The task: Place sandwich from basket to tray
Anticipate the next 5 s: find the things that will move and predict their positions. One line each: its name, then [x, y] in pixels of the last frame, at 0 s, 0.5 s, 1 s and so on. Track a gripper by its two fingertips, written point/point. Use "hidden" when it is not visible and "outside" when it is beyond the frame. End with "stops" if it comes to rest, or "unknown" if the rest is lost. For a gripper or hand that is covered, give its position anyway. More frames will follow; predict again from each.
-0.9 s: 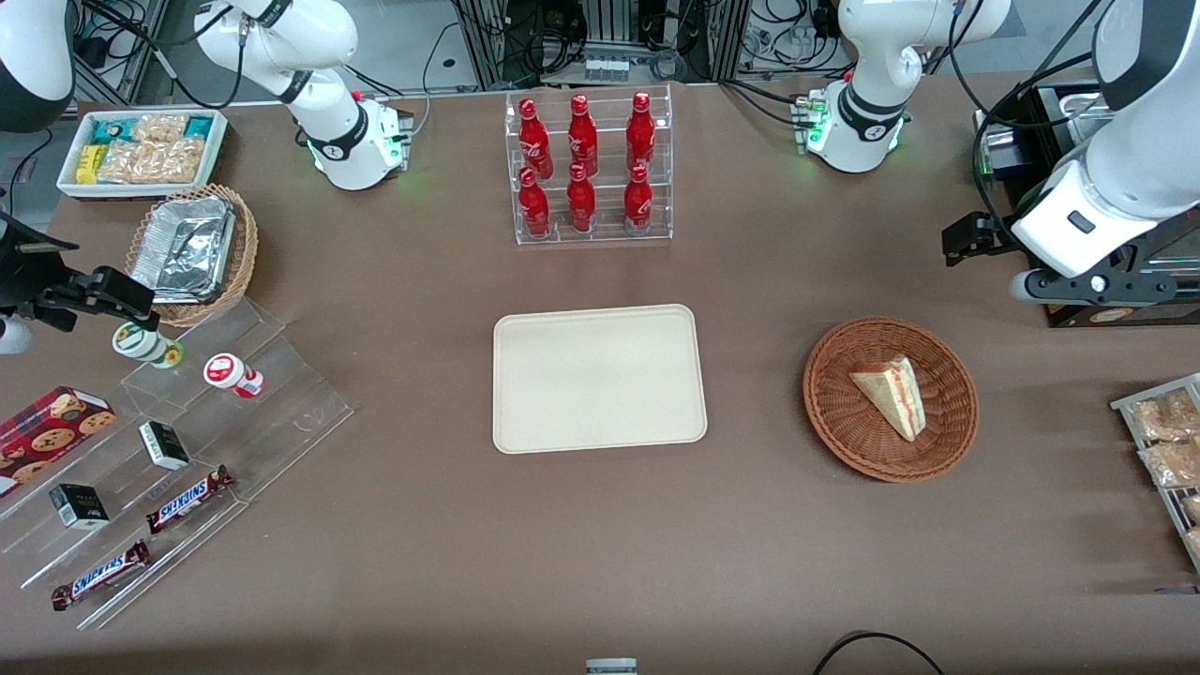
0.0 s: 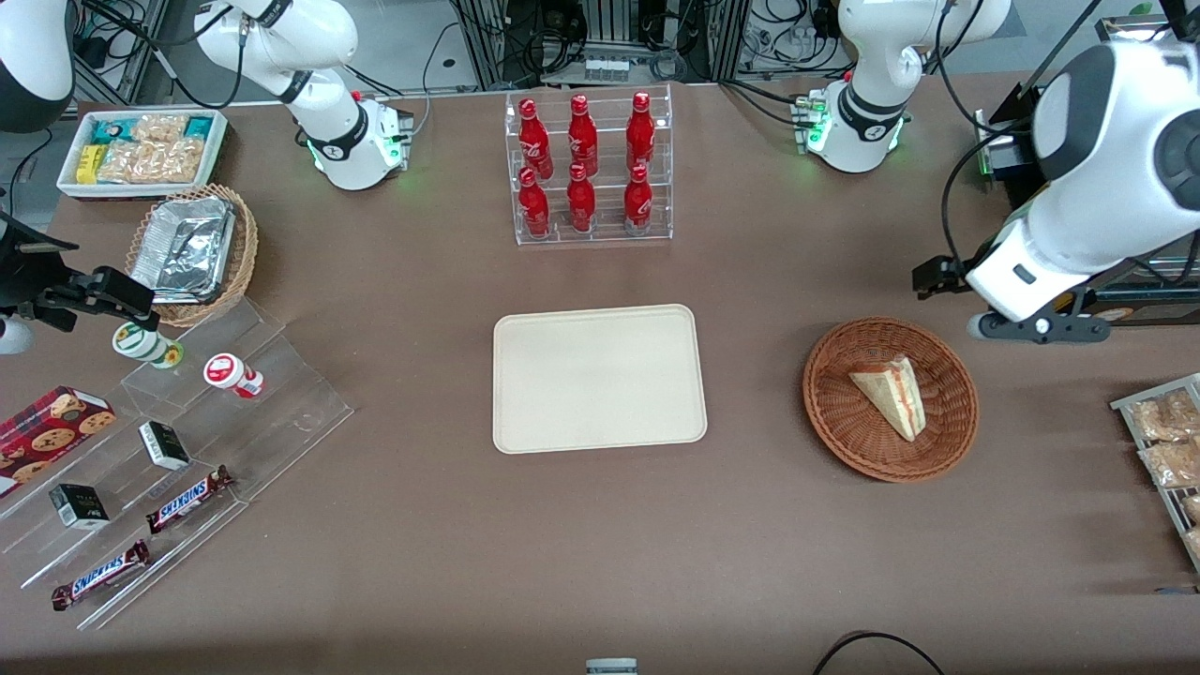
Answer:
triangular sandwich: [893, 396] [893, 396] [893, 396] [893, 396] [893, 396] [893, 396] [893, 396] [896, 397] [856, 391] [770, 381] [676, 376]
gripper: [922, 294]/[992, 296] [891, 330]/[952, 332] [885, 349]/[941, 349] [883, 372]/[930, 350] [884, 381]/[922, 349] [876, 389]/[914, 358] [876, 393]/[912, 364] [887, 387]/[899, 377] [878, 366]/[887, 363] [764, 350]/[773, 349] [671, 349]/[679, 347]

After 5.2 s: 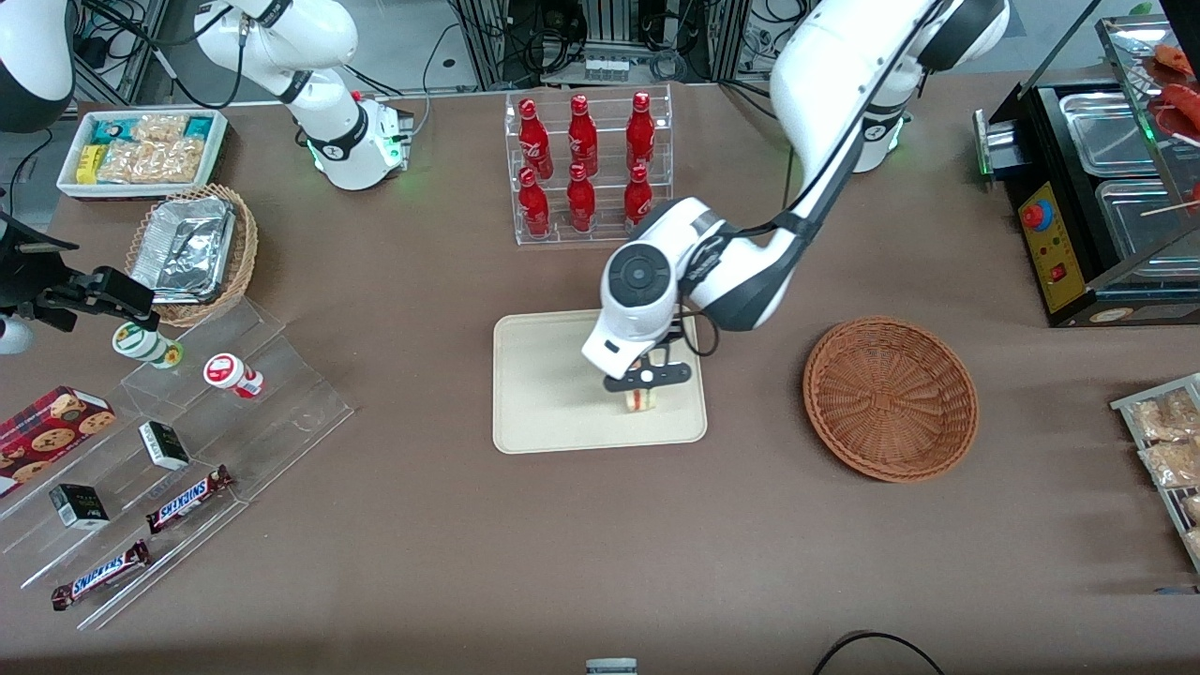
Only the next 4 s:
triangular sandwich: [639, 375] [607, 375] stops
gripper: [634, 350]/[642, 348] [599, 353]/[606, 352] [596, 352]/[603, 350] [593, 354]/[602, 352] [573, 359]/[613, 349] [583, 347]/[639, 338] [675, 368]/[735, 360] [770, 365]/[834, 365] [850, 341]/[916, 347]

